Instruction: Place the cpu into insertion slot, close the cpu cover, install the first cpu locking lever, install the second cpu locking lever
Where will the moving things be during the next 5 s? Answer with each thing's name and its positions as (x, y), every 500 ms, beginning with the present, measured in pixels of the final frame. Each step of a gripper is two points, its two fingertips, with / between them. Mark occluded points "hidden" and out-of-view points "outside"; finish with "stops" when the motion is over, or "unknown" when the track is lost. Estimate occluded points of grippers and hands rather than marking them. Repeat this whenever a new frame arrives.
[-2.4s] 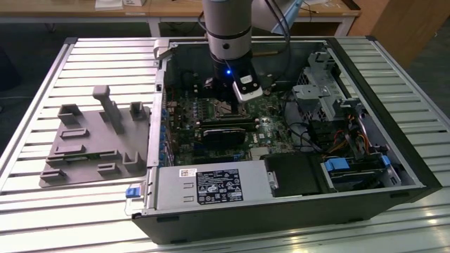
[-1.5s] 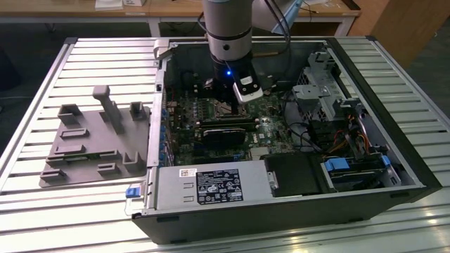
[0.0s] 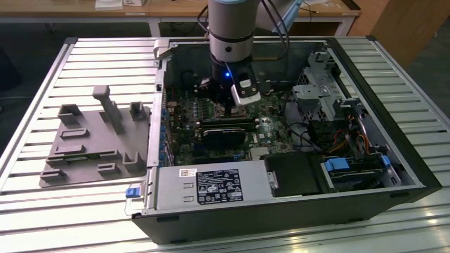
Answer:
gripper: (228, 115)/(228, 115) (229, 116)/(229, 116) (229, 118)/(229, 118) (228, 118)/(228, 118) (226, 118)/(226, 118) (224, 118)/(224, 118) (222, 117)/(222, 117) stops

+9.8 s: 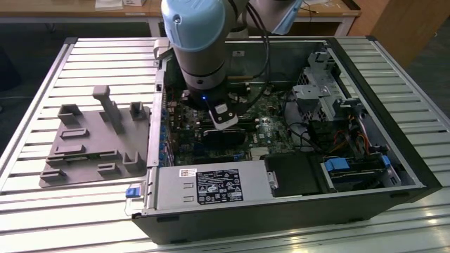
gripper: (214, 117)/(214, 117) (218, 117)/(218, 117) (224, 116)/(224, 116) (227, 117)/(227, 117) (230, 116)/(230, 116) (231, 114)/(231, 114) (230, 110)/(230, 110) (230, 109)/(230, 109) stops

